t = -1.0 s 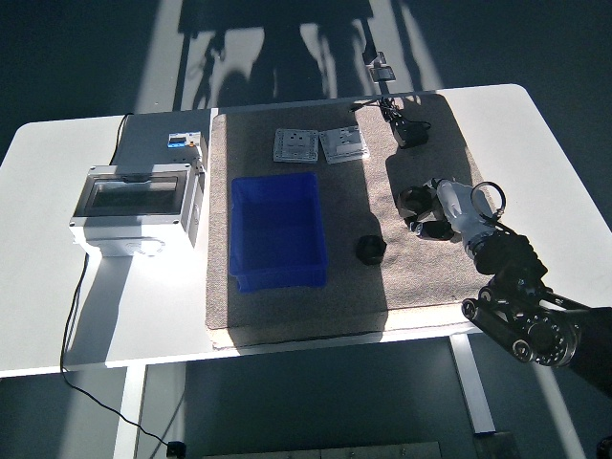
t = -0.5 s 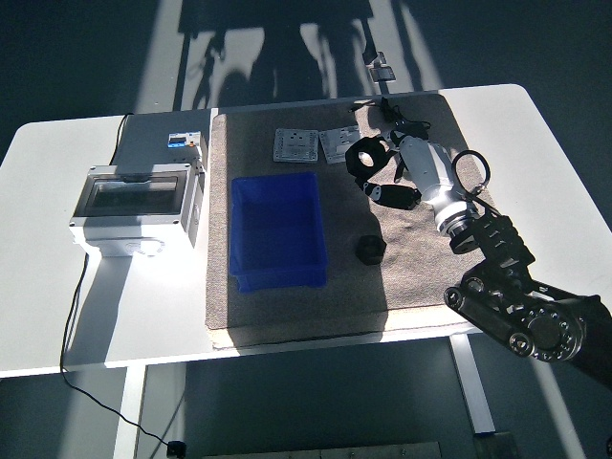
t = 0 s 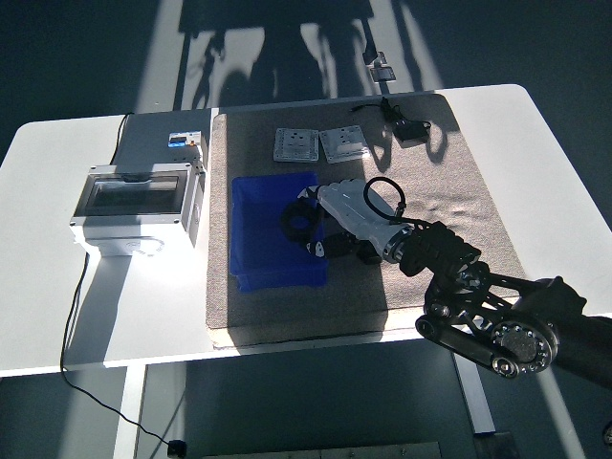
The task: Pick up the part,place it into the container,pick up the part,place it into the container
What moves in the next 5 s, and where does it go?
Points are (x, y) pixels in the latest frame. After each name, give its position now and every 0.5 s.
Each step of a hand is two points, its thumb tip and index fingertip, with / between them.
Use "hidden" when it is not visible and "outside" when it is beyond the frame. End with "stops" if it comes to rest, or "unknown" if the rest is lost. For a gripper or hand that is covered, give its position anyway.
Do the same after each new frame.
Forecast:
large black hex nut: (300, 221) (303, 223) (266, 215) (261, 219) stops
five-fingered robot hand: (303, 243)/(299, 196) (305, 244)/(303, 199) (315, 222)/(310, 164) (368, 231)/(380, 186) (356, 252)/(369, 215) (351, 255)/(358, 225) (361, 237)/(355, 210) (374, 244)/(358, 207) (382, 262)/(362, 220) (381, 266)/(361, 227) (377, 263)/(359, 227)

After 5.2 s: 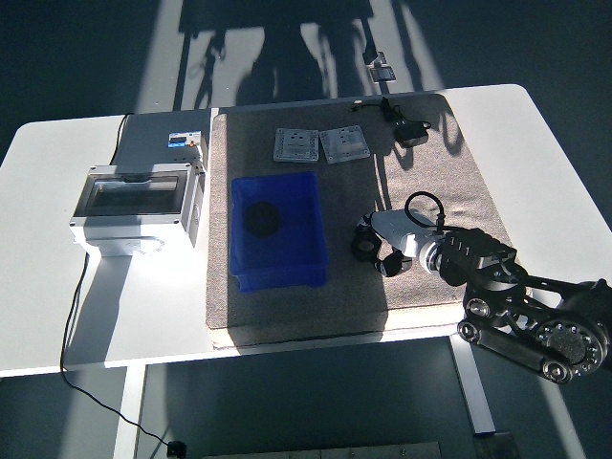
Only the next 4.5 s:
small black hex nut: (365, 246) (330, 135) (287, 194) (304, 252) (298, 257) stops
five-fingered robot hand: (375, 261)/(358, 228) (337, 154)/(320, 115) (297, 210)/(274, 174) (287, 230)/(274, 167) (385, 155)/(421, 95) outside outside outside outside outside

